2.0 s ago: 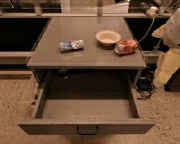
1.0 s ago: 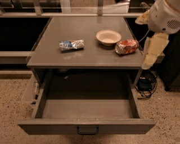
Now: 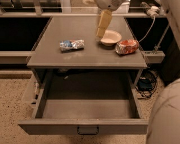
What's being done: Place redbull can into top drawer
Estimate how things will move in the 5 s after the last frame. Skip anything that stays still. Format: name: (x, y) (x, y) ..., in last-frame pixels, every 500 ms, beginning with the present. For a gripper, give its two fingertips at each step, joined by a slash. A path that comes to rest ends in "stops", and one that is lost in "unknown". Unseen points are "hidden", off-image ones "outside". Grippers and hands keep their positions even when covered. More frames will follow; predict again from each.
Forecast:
robot gripper: (98, 39)/(83, 2) (95, 40)/(82, 3) (92, 40)/(82, 5) (89, 42)/(81, 8) (84, 47)/(77, 17) (81, 51)/(75, 24) (78, 54)/(73, 30) (76, 54)/(71, 34) (73, 51)/(70, 39) (72, 50)/(70, 41) (73, 49)/(70, 42)

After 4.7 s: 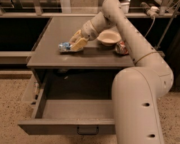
blue and silver Red Bull can: (71, 47) (72, 48) (73, 48) (75, 39) (69, 24) (79, 41) (89, 64) (95, 82) (98, 88) (101, 93) (103, 98)
robot gripper: (72, 49)/(70, 42) (73, 49)/(71, 42) (74, 50)/(72, 43) (76, 41)/(76, 33) (68, 28)/(70, 18) (76, 43)/(80, 33) (85, 66)/(91, 57) (91, 84)/(97, 76) (94, 89)/(99, 82) (97, 94)/(102, 88) (98, 98)/(103, 93)

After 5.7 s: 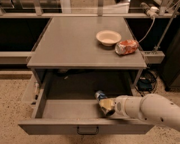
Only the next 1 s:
blue and silver Red Bull can: (105, 103) (105, 104) (105, 107)

